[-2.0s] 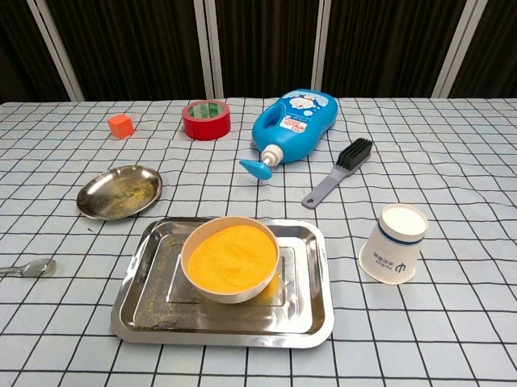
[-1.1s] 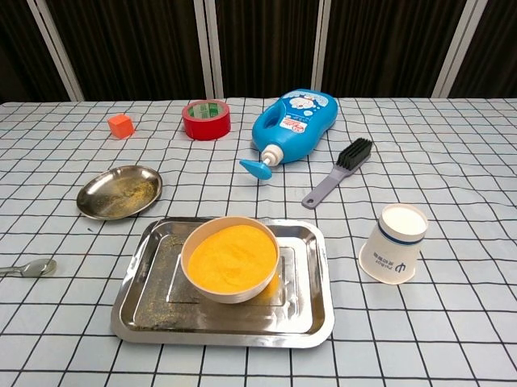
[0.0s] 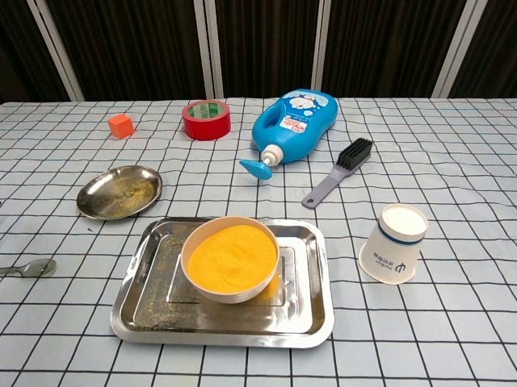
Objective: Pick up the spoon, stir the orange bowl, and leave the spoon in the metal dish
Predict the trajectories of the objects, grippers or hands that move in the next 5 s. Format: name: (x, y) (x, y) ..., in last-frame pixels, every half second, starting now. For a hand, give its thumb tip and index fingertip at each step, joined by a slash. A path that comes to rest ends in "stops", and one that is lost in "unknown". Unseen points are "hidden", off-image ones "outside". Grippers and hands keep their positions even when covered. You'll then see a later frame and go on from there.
metal spoon: (18, 269) (18, 269) (18, 269) (16, 272) (21, 262) (64, 225) (139, 208) (188, 222) (195, 230) (198, 234) (198, 234)
left five-fingered robot hand: outside (0, 274)/(0, 254) (0, 279)/(0, 263) (0, 280)/(0, 267) (0, 267)/(5, 257) (46, 228)/(53, 219) (121, 208)/(127, 200) (163, 216)/(171, 202) (156, 214)/(172, 183) (82, 218)/(109, 156) (20, 216)/(41, 154)

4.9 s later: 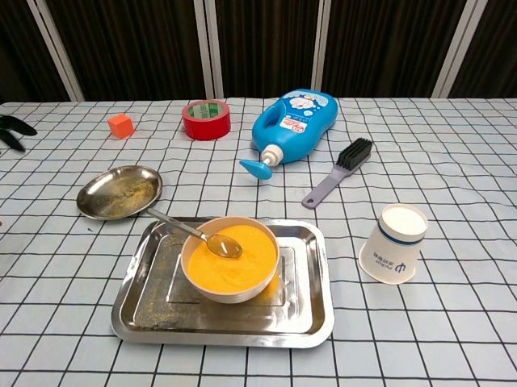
metal spoon: (198, 234) (198, 234) (198, 234) (198, 234) (198, 234) (198, 234) (198, 234) (198, 235) (197, 234) (205, 217) (212, 196)
left five-fingered robot hand: (2, 223)/(24, 151) (72, 195)/(87, 164) (146, 214)/(160, 199) (172, 227)/(185, 215) (178, 232)/(190, 221) (182, 234)/(192, 224) (183, 234)/(190, 227) (185, 235)/(190, 227) (184, 230)/(189, 224) (190, 211)/(196, 206) (200, 181)/(207, 178)

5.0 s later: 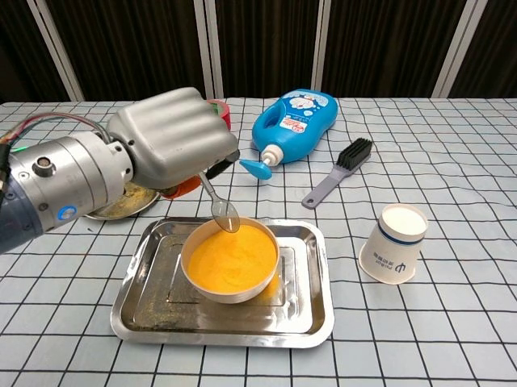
metal spoon: (212, 194) (221, 201) (221, 206) (212, 203) (234, 224) (241, 218) (219, 204) (228, 219) (238, 213) (237, 208) (242, 223)
left five-fingered robot hand: (200, 179)/(208, 176) (212, 185)/(220, 182) (213, 190)/(221, 187) (205, 189)/(213, 185) (228, 208)/(236, 206) (233, 200)/(242, 198) (212, 187)/(220, 185) (221, 202)/(229, 200) (230, 194)/(238, 191) (229, 186)/(237, 184) (235, 202)/(243, 200)

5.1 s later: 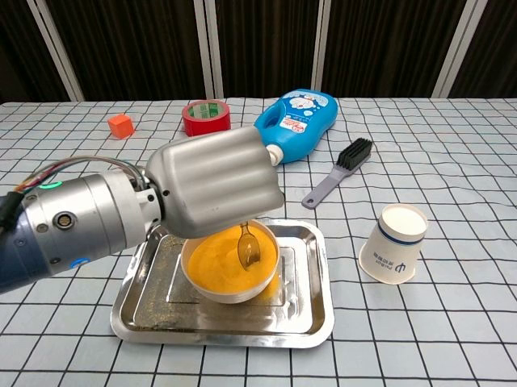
metal spoon: (244, 227) (221, 217) (233, 214) (233, 227) (230, 226) (227, 231) (221, 225) (223, 222) (221, 225) (221, 211) (223, 203)
left five-fingered robot hand: (237, 206)/(245, 204) (214, 199)/(222, 197) (225, 194)/(233, 191) (225, 206)/(233, 202) (223, 206)/(231, 202) (220, 211)/(228, 208) (213, 207)/(221, 203) (214, 204)/(222, 200) (212, 207)/(221, 203) (212, 195)/(220, 191) (215, 183)/(223, 180)

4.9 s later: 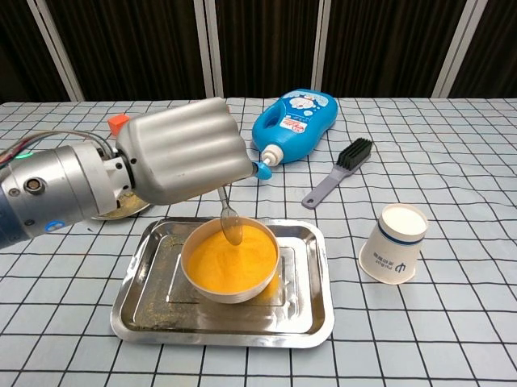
metal spoon: (225, 202) (216, 203) (224, 215) (230, 226) (223, 215) (225, 207) (221, 197) (198, 164) (153, 165) (116, 170) (125, 171)
left five-fingered robot hand: (217, 183)/(225, 180) (208, 185)/(216, 182) (216, 198)/(224, 195) (221, 210)/(229, 207) (215, 199)/(223, 195) (218, 192)/(226, 189) (213, 182)/(221, 179) (189, 151)/(196, 146) (144, 154)/(149, 149) (107, 159)/(111, 155) (91, 170)/(100, 157)

